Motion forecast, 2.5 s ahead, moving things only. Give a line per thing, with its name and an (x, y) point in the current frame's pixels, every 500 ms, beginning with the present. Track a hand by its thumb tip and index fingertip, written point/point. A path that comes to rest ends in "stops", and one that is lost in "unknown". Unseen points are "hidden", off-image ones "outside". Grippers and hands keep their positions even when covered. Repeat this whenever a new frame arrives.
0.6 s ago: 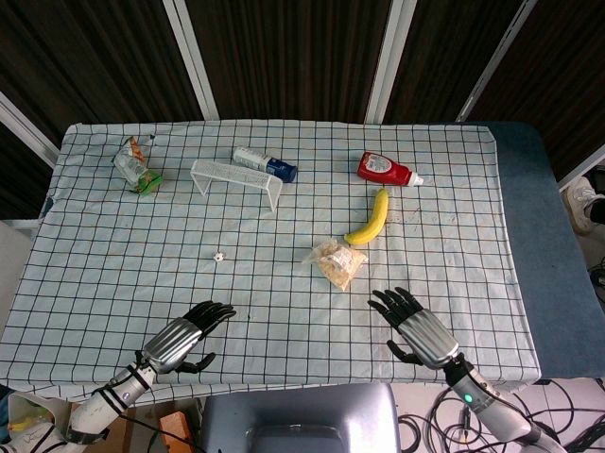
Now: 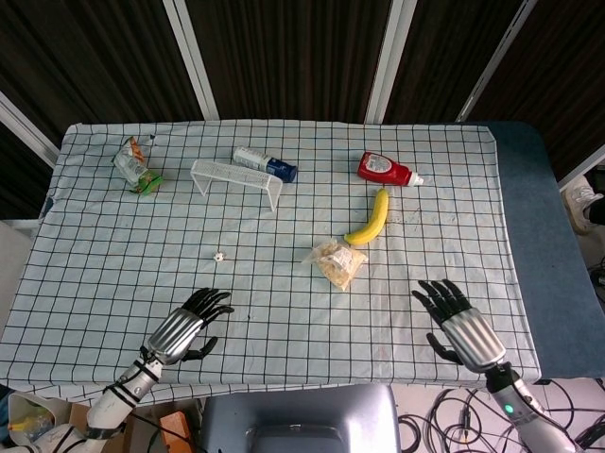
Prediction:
small toy soccer ball: (219, 257) (219, 257) (219, 257) (223, 246) (240, 201) (250, 189)
left robot hand: (216, 338)/(233, 310) (223, 278)/(227, 257) (213, 260)/(218, 241) (215, 253)/(217, 230) (211, 248)/(214, 207) (183, 275)/(191, 230)
right robot hand: (428, 334)/(412, 292) (460, 331)/(449, 285) (464, 332)/(453, 286) (467, 333)/(456, 286) (469, 335)/(458, 288) (469, 338)/(457, 292)

